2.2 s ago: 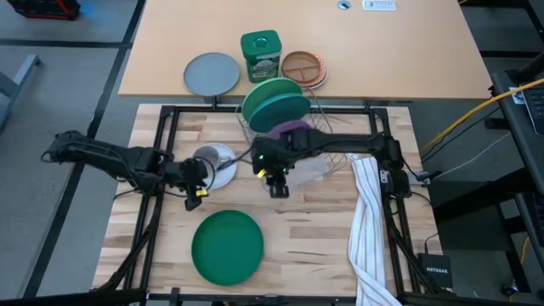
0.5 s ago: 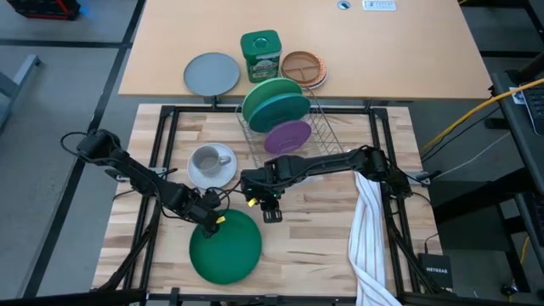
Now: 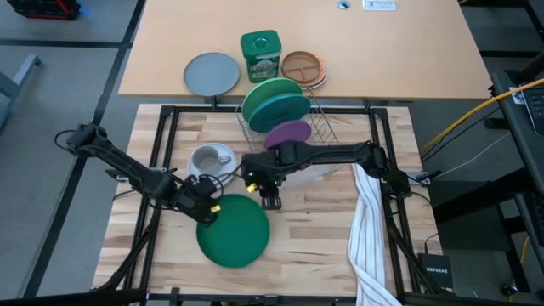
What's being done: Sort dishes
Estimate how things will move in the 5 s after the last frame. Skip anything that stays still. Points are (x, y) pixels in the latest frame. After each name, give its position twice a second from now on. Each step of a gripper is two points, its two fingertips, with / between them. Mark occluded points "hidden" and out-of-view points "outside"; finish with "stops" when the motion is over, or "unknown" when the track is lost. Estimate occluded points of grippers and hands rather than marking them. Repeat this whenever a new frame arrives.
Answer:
dark green plate: (233, 230) (235, 207) (237, 185) (240, 162) (245, 155) (253, 140) (260, 123) (257, 112) (263, 109) (274, 114) (277, 117)
robot's left gripper: (216, 202)/(216, 202) (214, 179)/(214, 179) (212, 160)/(212, 160) (210, 139)/(210, 139) (216, 131)/(216, 132) (216, 131)/(217, 133) (210, 117)/(216, 126) (195, 108)/(202, 116) (188, 108)/(196, 117) (187, 113)/(194, 122) (186, 113)/(194, 122)
robot's right gripper: (263, 194)/(262, 186) (259, 161)/(261, 153) (260, 150)/(262, 142) (261, 138)/(265, 131) (264, 132)/(268, 125) (266, 118)/(267, 117) (276, 97)/(277, 96) (269, 90)/(270, 89) (275, 81)/(276, 81) (276, 91)/(276, 90) (278, 94)/(278, 93)

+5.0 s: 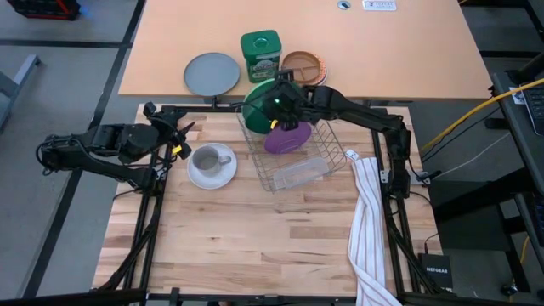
dark green plate: (277, 117) (280, 126) (278, 126) (277, 127) (278, 126) (280, 126) stops
robot's right gripper: (278, 94)/(278, 93) (276, 102)/(276, 101) (273, 107)/(273, 106) (273, 109)/(272, 107) (275, 107)/(274, 98) (282, 109)/(282, 99) (284, 112)/(284, 102) (286, 109)/(287, 99) (285, 111)/(285, 101) (283, 117)/(283, 108) (286, 113)/(286, 103)

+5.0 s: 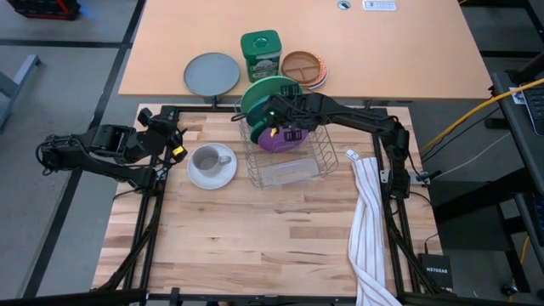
grey mug: (208, 161) (208, 161) (208, 161) (208, 161) (208, 161) (208, 161) (205, 162) (200, 160) (198, 145) (196, 134) (195, 124)
robot's left gripper: (179, 120)/(186, 128) (180, 121)/(187, 129) (199, 142)/(203, 151) (222, 156)/(224, 166) (223, 150)/(225, 159) (225, 154)/(226, 162) (226, 158)/(226, 160) (220, 159)/(220, 161) (219, 145)/(219, 147) (213, 116)/(214, 118) (209, 112)/(210, 113)
robot's right gripper: (286, 113)/(286, 103) (286, 126)/(286, 116) (286, 149)/(285, 139) (293, 178)/(292, 168) (295, 187)/(292, 178) stops

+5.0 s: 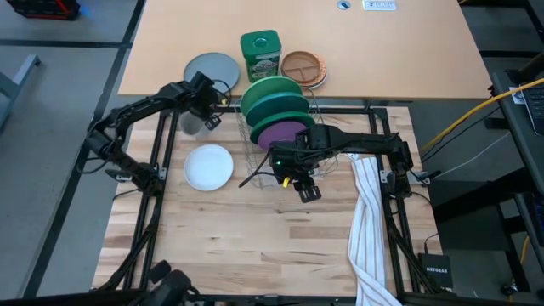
white plate: (208, 167) (208, 167) (208, 167) (208, 167) (208, 167) (208, 167) (208, 167) (212, 169) (219, 166) (220, 161) (215, 147)
robot's left gripper: (209, 112)/(210, 113) (212, 118)/(213, 119) (212, 118)/(216, 123) (201, 122)/(205, 128) (183, 145)/(188, 150) (186, 155)/(192, 159) (185, 160)/(191, 163) (190, 164)/(194, 166) (201, 158)/(201, 159) (203, 150)/(203, 150) (196, 136)/(196, 136)
robot's right gripper: (295, 187)/(292, 177) (295, 187)/(292, 177) (295, 187)/(292, 177) (295, 187)/(292, 177) (293, 187)/(289, 177) (293, 187)/(290, 177) (293, 187)/(289, 177) (293, 187)/(289, 177) (293, 187)/(289, 177) (287, 180)/(284, 170) (265, 161)/(266, 151)

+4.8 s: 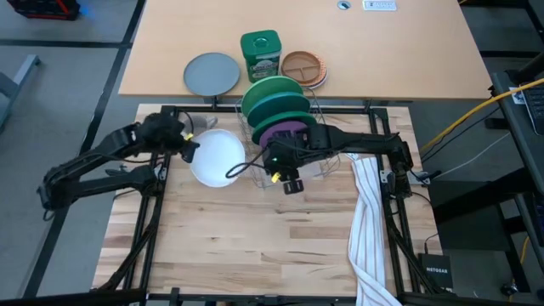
white plate: (217, 158) (212, 131) (209, 113) (210, 113) (213, 112) (221, 116) (230, 120) (240, 125) (260, 139) (277, 138) (279, 137)
robot's left gripper: (198, 146)/(198, 146) (187, 117)/(187, 117) (185, 106)/(185, 106) (186, 106)/(186, 106) (188, 108)/(188, 108) (187, 107)/(191, 110) (186, 101)/(192, 108) (192, 108)/(197, 117) (193, 114)/(197, 123) (194, 122)/(198, 131) (193, 127)/(197, 136)
robot's right gripper: (278, 171)/(276, 161) (251, 126)/(256, 118) (237, 103)/(243, 97) (234, 109)/(239, 102) (233, 110)/(235, 107) (238, 108)/(238, 107) (243, 107)/(244, 106) (259, 111)/(259, 110) (274, 122)/(274, 121) (288, 122)/(289, 120) (287, 123)/(287, 122)

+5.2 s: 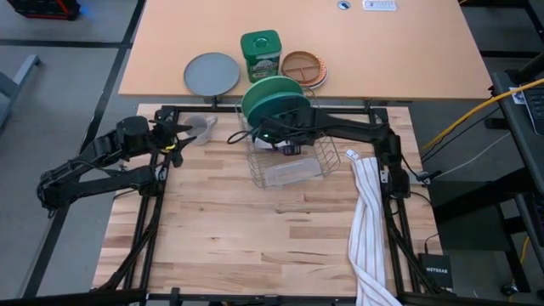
white plate: (280, 137) (280, 138) (280, 144) (281, 145) (282, 146) stops
robot's left gripper: (193, 128)/(196, 137) (192, 130)/(196, 138) (191, 132)/(195, 140) (191, 133)/(195, 141) (191, 133)/(195, 141) (191, 133)/(195, 141) (188, 134)/(191, 143) (191, 144)/(192, 153) (211, 151)/(211, 159) (215, 158)/(215, 166) (215, 158)/(215, 166)
robot's right gripper: (286, 121)/(286, 120) (285, 123)/(285, 121) (283, 132)/(283, 130) (284, 135)/(284, 133) (290, 141)/(290, 135) (291, 142)/(291, 132) (292, 136)/(295, 126) (311, 141)/(317, 131) (308, 164)/(314, 155) (310, 168)/(315, 159) (308, 176)/(311, 168)

